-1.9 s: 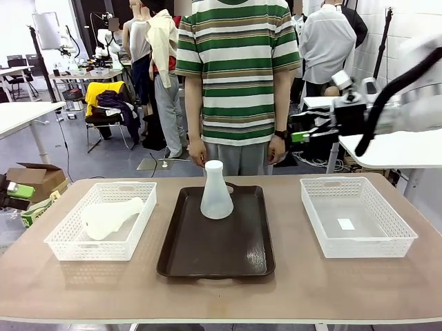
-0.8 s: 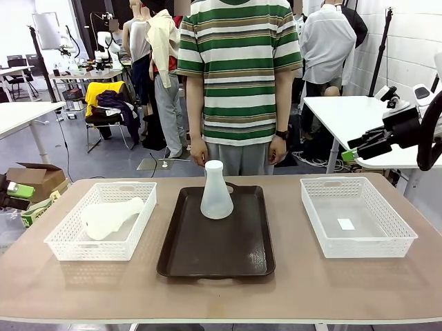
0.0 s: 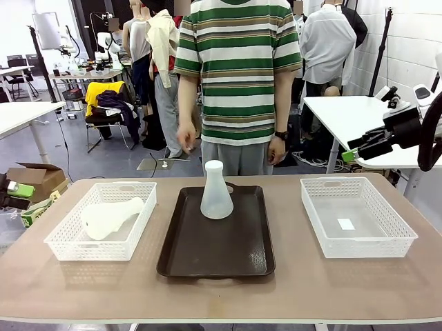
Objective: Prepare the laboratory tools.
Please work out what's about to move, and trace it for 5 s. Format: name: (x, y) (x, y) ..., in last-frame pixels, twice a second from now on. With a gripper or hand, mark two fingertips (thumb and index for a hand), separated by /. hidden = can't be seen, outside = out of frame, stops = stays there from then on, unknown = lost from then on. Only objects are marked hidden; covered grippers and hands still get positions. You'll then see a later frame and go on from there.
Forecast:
hand on the left: (192, 147)/(189, 154) (148, 147)/(128, 152) (141, 154)/(123, 165) (140, 153)/(123, 164) (143, 152)/(125, 162) (145, 150)/(127, 159) (147, 150)/(128, 160) (149, 150)/(130, 161) (154, 151)/(145, 156) (191, 159)/(188, 163) (200, 162)/(198, 167)
hand on the right: (269, 160)/(269, 165) (265, 159)/(266, 163) (257, 160)/(257, 165) (257, 160)/(258, 165) (261, 159)/(262, 164) (265, 159)/(266, 164) (267, 159)/(268, 164) stops
robot's left gripper: (32, 193)/(30, 204) (32, 193)/(30, 204) (32, 193)/(30, 204) (32, 193)/(30, 204) (33, 193)/(31, 204) (45, 176)/(29, 176) (72, 171)/(53, 162) (105, 175)/(90, 166) (119, 194)/(106, 183) (130, 203)/(118, 190) (133, 207)/(121, 195)

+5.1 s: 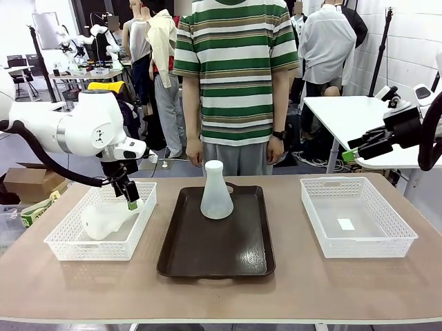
hand on the right: (269, 160)/(269, 165) (268, 160)/(268, 165) (269, 160)/(269, 165) (269, 160)/(269, 165) (269, 161)/(269, 165) (269, 161)/(269, 165) (269, 161)/(269, 165) (270, 160)/(270, 165) (269, 160)/(269, 164) (260, 134)/(261, 140) (248, 146)/(254, 159)
robot's left gripper: (133, 208)/(122, 196) (136, 213)/(125, 201) (139, 214)/(129, 202) (140, 214)/(130, 202) (137, 215)/(131, 207) stops

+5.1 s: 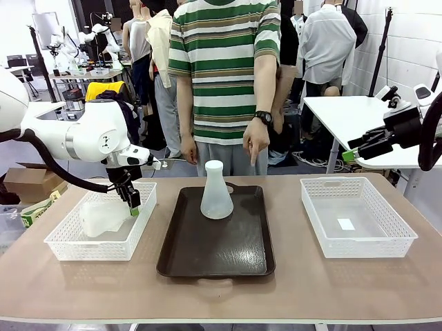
translucent white conical flask: (108, 216) (108, 216) (108, 216) (107, 214) (108, 201) (113, 172) (138, 178) (163, 184) (183, 192) (195, 202) (207, 210)
hand on the left: (195, 160)/(194, 165) (180, 163)/(179, 168) (182, 164)/(181, 168) (194, 162)/(193, 166) (205, 161)/(203, 165) stops
hand on the right: (246, 151)/(253, 165) (238, 150)/(247, 164) (239, 151)/(247, 165) (242, 147)/(248, 162) (246, 145)/(250, 158) (246, 144)/(250, 157) (248, 144)/(252, 157) (250, 143)/(254, 156) (255, 146)/(259, 157) (267, 152)/(268, 159) (274, 156)/(274, 160)
robot's left gripper: (136, 214)/(130, 208) (136, 214)/(130, 208) (136, 214)/(130, 208) (136, 214)/(130, 208) (131, 203)/(125, 195) (144, 168)/(141, 156) (173, 147)/(175, 132) (164, 173)/(170, 157) (193, 179)/(197, 165) (197, 187)/(202, 175) (213, 194)/(218, 183)

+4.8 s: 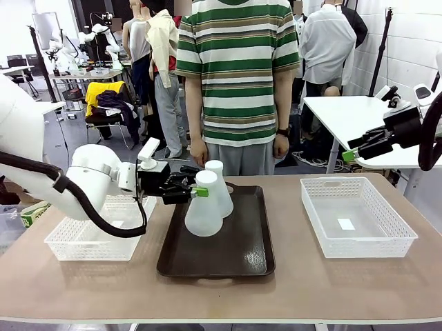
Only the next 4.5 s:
translucent white conical flask: (204, 206) (212, 216) (213, 219) (209, 219) stops
robot's left gripper: (207, 192)/(213, 181) (216, 200)/(220, 189) (218, 204)/(222, 193) (215, 205)/(221, 190) (210, 205)/(217, 189) stops

